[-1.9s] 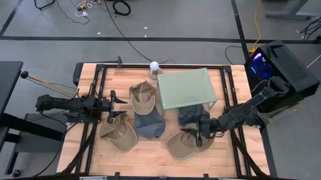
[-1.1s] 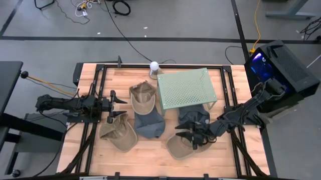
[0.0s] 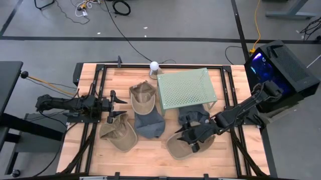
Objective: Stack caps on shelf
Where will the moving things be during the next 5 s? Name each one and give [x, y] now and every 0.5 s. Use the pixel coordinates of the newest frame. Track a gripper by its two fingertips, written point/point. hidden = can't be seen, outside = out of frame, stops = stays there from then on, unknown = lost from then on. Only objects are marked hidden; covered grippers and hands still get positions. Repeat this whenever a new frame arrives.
tan baseball cap: [190, 142] [190, 142] [190, 142] [190, 142] [189, 142] [183, 142] [174, 144] [172, 147] [180, 152] [187, 157] [189, 157]
robot's left gripper: [128, 104]/[127, 112] [128, 103]/[127, 112] [128, 103]/[127, 112] [128, 103]/[127, 112] [128, 103]/[127, 112] [128, 103]/[127, 112] [128, 103]/[127, 112] [128, 104]/[127, 112] [127, 105]/[126, 113] [125, 108]/[122, 115] [131, 110]/[129, 118]
robot's right gripper: [177, 139]/[175, 133] [175, 139]/[174, 133] [175, 134]/[174, 129] [178, 137]/[177, 132] [179, 136]/[178, 134] [173, 136]/[172, 135] [166, 141]/[166, 141] [174, 142]/[174, 142] [192, 149]/[191, 148] [195, 151]/[195, 151] [196, 152]/[196, 151]

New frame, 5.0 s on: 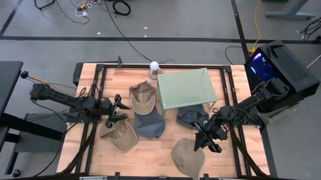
tan baseball cap: [189, 157] [189, 157] [189, 157] [188, 154] [186, 150] [184, 144] [177, 133] [171, 122] [164, 110] [158, 96] [160, 92]
robot's left gripper: [131, 110]/[129, 118] [148, 129]/[145, 138] [167, 138]/[163, 147] [171, 140]/[169, 147] [173, 140]/[172, 146] [174, 126]/[175, 134] [172, 123]/[172, 125] [163, 117]/[164, 118] [147, 98]/[148, 99] [149, 84]/[150, 86] [165, 89]/[165, 91]
robot's right gripper: [196, 152]/[196, 151] [197, 152]/[196, 151] [197, 151]/[197, 151] [195, 148]/[195, 148] [196, 138]/[196, 138] [195, 136]/[195, 135] [193, 133]/[193, 132] [182, 120]/[183, 115] [180, 105]/[187, 94] [182, 112]/[189, 100] [177, 118]/[181, 105]

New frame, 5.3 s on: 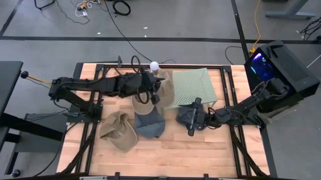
tan baseball cap: [162, 91] [172, 90] [175, 93] [177, 95] [178, 96] [179, 97] [180, 97] [180, 96] [178, 93] [179, 91] [180, 89]
robot's left gripper: [166, 81]/[166, 82] [175, 80]/[176, 81] [176, 82]/[177, 83] [170, 82]/[172, 86] [165, 83]/[165, 93] [155, 88]/[155, 96] [158, 95]/[158, 95] [161, 96]/[161, 96] [167, 99]/[167, 100] [177, 99]/[177, 99] [179, 93]/[179, 93]
robot's right gripper: [175, 118]/[178, 105] [175, 118]/[177, 107] [174, 114]/[176, 104] [176, 112]/[178, 104] [178, 106]/[181, 99] [181, 125]/[181, 120] [185, 126]/[185, 126] [185, 109]/[185, 109] [186, 103]/[186, 103] [189, 95]/[189, 95] [195, 94]/[196, 94]

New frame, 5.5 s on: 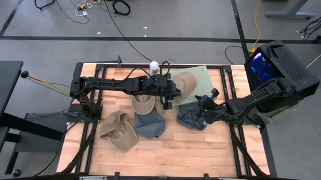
tan baseball cap: [181, 87] [181, 87] [181, 86] [182, 85] [182, 87] [184, 87] [185, 88] stops
robot's left gripper: [180, 91]/[180, 95] [171, 90]/[171, 98] [168, 83]/[169, 89] [169, 82]/[170, 83] [174, 79]/[174, 80] [177, 81]/[177, 82] [178, 78]/[179, 79] [178, 81]/[179, 82] [175, 84]/[175, 85] [176, 90]/[177, 91] [173, 81]/[173, 82]
robot's right gripper: [195, 96]/[195, 96] [193, 97]/[193, 97] [191, 99]/[191, 99] [191, 99]/[191, 99] [184, 102]/[184, 102] [178, 110]/[178, 110] [174, 111]/[174, 111] [179, 100]/[179, 99] [185, 95]/[186, 95] [191, 92]/[192, 92] [193, 93]/[193, 93]

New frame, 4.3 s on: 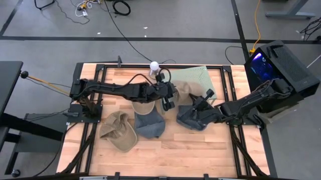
tan baseball cap: [187, 93] [185, 91] [185, 90] [185, 89] [184, 89] [184, 89] [184, 89] [183, 87] [180, 83] [175, 79] [174, 79]
robot's left gripper: [176, 87]/[176, 88] [174, 85]/[174, 86] [173, 80]/[173, 81] [173, 80]/[174, 81] [174, 88]/[174, 89] [174, 90]/[174, 91] [173, 87]/[173, 88] [173, 86]/[174, 87] [172, 86]/[173, 88] stops
robot's right gripper: [190, 94]/[190, 94] [192, 91]/[192, 91] [190, 104]/[190, 104] [190, 103]/[190, 102] [195, 93]/[195, 93] [197, 86]/[197, 86] [179, 101]/[179, 101] [172, 103]/[172, 103] [182, 95]/[182, 95] [187, 90]/[187, 90] [188, 91]/[188, 91]

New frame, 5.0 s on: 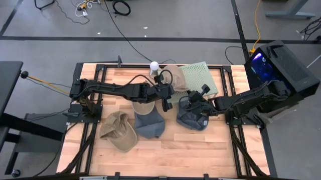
robot's left gripper: [173, 88]/[173, 90] [173, 89]/[174, 92] [172, 82]/[175, 91] [154, 89]/[156, 97] [155, 84]/[157, 90] [153, 80]/[156, 86] [161, 80]/[164, 86] [172, 77]/[176, 84] [175, 78]/[178, 84] [174, 85]/[175, 92] [160, 93]/[161, 97]
robot's right gripper: [188, 91]/[188, 91] [190, 91]/[190, 91] [190, 91]/[190, 91] [190, 91]/[190, 91] [181, 102]/[181, 102] [175, 95]/[175, 95] [172, 86]/[172, 86] [175, 82]/[175, 82] [178, 83]/[178, 83] [180, 88]/[181, 86] [178, 102]/[181, 96]

